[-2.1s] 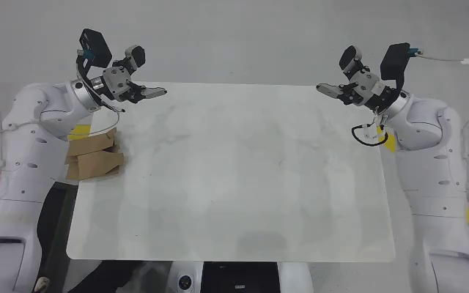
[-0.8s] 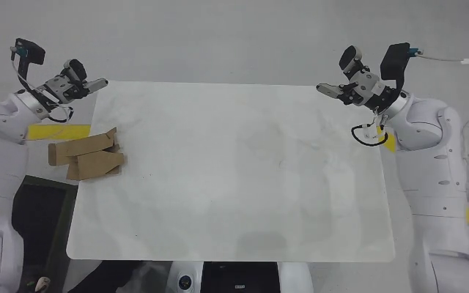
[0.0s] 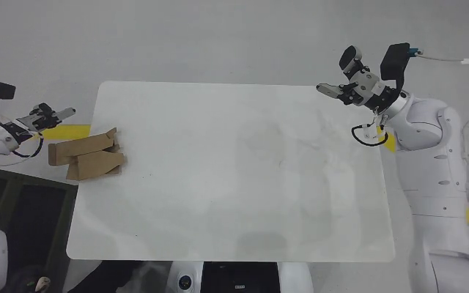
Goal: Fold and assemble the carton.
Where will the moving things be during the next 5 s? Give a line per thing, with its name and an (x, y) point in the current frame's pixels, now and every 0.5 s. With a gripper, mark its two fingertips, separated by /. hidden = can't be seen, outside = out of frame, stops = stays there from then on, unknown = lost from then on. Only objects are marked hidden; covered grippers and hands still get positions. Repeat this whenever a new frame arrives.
brown cardboard carton: (90, 155) (90, 155) (90, 155) (91, 155) (92, 155) (97, 135) (110, 114) (159, 98) (211, 112) (226, 138) (230, 156)
robot's left gripper: (50, 110)/(74, 111) (33, 130)/(60, 125) (32, 131)/(59, 125) (44, 156)/(61, 139) (60, 154)/(69, 141) (57, 126)/(57, 126) (65, 94)/(65, 93) (125, 66)/(125, 66) (185, 77)/(185, 77) (209, 106)/(209, 106) (216, 124)/(216, 124)
robot's right gripper: (318, 89)/(341, 51) (318, 89)/(341, 51) (318, 89)/(341, 51) (318, 89)/(341, 51) (318, 89)/(341, 51) (318, 89)/(341, 51) (318, 89)/(341, 51) (318, 89)/(341, 51) (318, 89)/(341, 51) (304, 100)/(318, 67) (266, 129)/(265, 97)

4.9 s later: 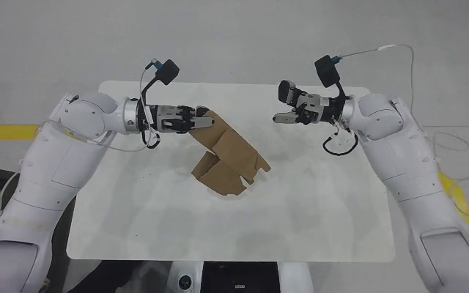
brown cardboard carton: (229, 155) (232, 163) (233, 162) (232, 164) (232, 164) (233, 138) (238, 112) (235, 105) (233, 98) (230, 116) (228, 139)
robot's left gripper: (215, 121)/(215, 121) (219, 129)/(219, 129) (221, 128)/(221, 129) (221, 130)/(221, 130) (220, 127)/(221, 130) (194, 91)/(195, 111) (207, 112)/(209, 139) (210, 114)/(210, 136) (216, 119)/(216, 121) (212, 123)/(213, 123) (207, 152)/(207, 153)
robot's right gripper: (276, 121)/(276, 90) (245, 155)/(239, 124) (233, 162)/(229, 142) (224, 160)/(223, 153) (222, 155)/(222, 155) (231, 123)/(231, 122) (242, 88)/(241, 87) (237, 80)/(237, 80) (238, 77)/(237, 77) (255, 80)/(252, 70) (265, 105)/(260, 102)

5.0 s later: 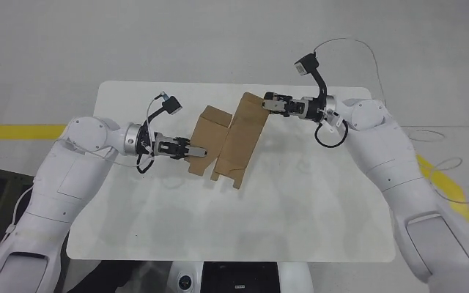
brown cardboard carton: (228, 139) (228, 147) (227, 156) (227, 161) (228, 158) (232, 141) (233, 124) (233, 120) (230, 120) (226, 122) (225, 121)
robot's left gripper: (207, 152)/(207, 153) (205, 166)/(205, 166) (207, 170)/(207, 170) (207, 170)/(207, 170) (207, 170)/(207, 170) (197, 148)/(196, 146) (202, 140)/(198, 131) (198, 140)/(189, 132) (198, 132)/(188, 124) (198, 126)/(191, 116) (199, 126)/(197, 118)
robot's right gripper: (265, 105)/(260, 102) (266, 130)/(261, 128) (258, 138)/(253, 135) (248, 143)/(247, 140) (247, 141)/(247, 141) (253, 124)/(253, 124) (253, 110)/(253, 110) (254, 108)/(254, 108) (250, 108)/(250, 108) stops

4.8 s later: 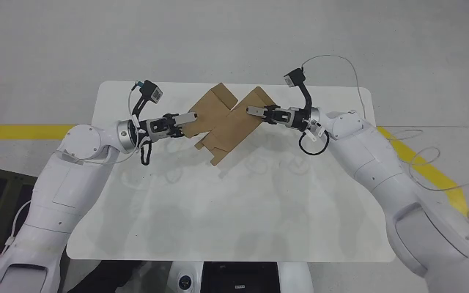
brown cardboard carton: (226, 122) (225, 120) (224, 117) (217, 123) (214, 135) (215, 140) (218, 146) (218, 145) (219, 147) (221, 151) (223, 152)
robot's left gripper: (198, 125)/(194, 116) (203, 127)/(203, 123) (204, 126)/(204, 126) (202, 125)/(203, 125) (207, 142)/(207, 143) (208, 147)/(208, 148) (210, 157)/(210, 157) (211, 155)/(211, 155) (212, 159)/(212, 159) (214, 163)/(214, 163) (214, 164)/(214, 164)
robot's right gripper: (246, 110)/(246, 110) (247, 109)/(247, 109) (248, 108)/(248, 108) (270, 100)/(269, 95) (252, 129)/(245, 115) (242, 130)/(239, 125) (242, 129)/(239, 121) (240, 130)/(238, 122) (239, 141)/(237, 132) (231, 148)/(229, 139) (221, 151)/(221, 146)

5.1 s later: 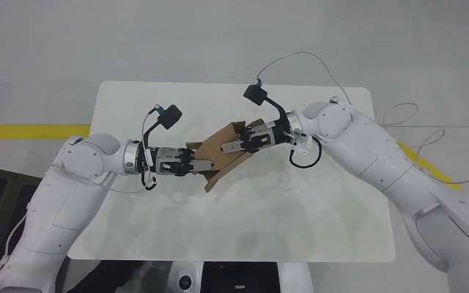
brown cardboard carton: (224, 152) (228, 150) (228, 143) (224, 139) (220, 140) (228, 134) (229, 144) (221, 157) (219, 152) (221, 137) (221, 124)
robot's left gripper: (214, 164)/(214, 164) (212, 158)/(212, 170) (205, 148)/(197, 168) (205, 148)/(187, 168) (208, 144)/(198, 165) (204, 140)/(195, 163) (196, 138)/(189, 155) (196, 137)/(188, 155) (198, 138)/(190, 157) (193, 132)/(186, 155) (199, 139)/(193, 163)
robot's right gripper: (221, 149)/(221, 147) (222, 146)/(222, 146) (225, 137)/(224, 137) (216, 133)/(216, 132) (208, 136)/(208, 136) (216, 127)/(216, 127) (219, 139)/(219, 139) (211, 157)/(211, 157) (207, 158)/(207, 158) (218, 132)/(218, 132) (218, 117)/(218, 117)

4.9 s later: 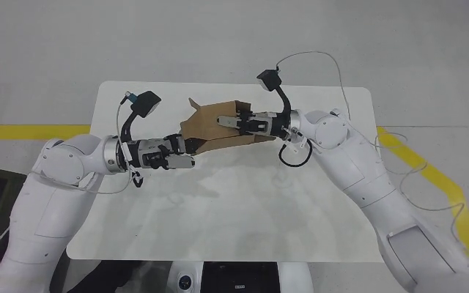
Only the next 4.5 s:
brown cardboard carton: (222, 126) (218, 117) (213, 110) (208, 107) (208, 105) (226, 113) (237, 128) (236, 137) (229, 140) (222, 144)
robot's left gripper: (199, 139)/(192, 164) (201, 142)/(194, 167) (206, 146)/(200, 171) (203, 141)/(197, 165) (200, 139)/(193, 164) (195, 135)/(188, 158) (180, 123)/(183, 142) (186, 127)/(199, 147) stops
robot's right gripper: (217, 120)/(217, 120) (219, 107)/(219, 107) (207, 108)/(207, 108) (200, 116)/(200, 116) (200, 118)/(200, 118) (217, 112)/(217, 112) (241, 129)/(241, 129) (237, 136)/(237, 136) (226, 143)/(226, 143) (218, 148)/(218, 148)

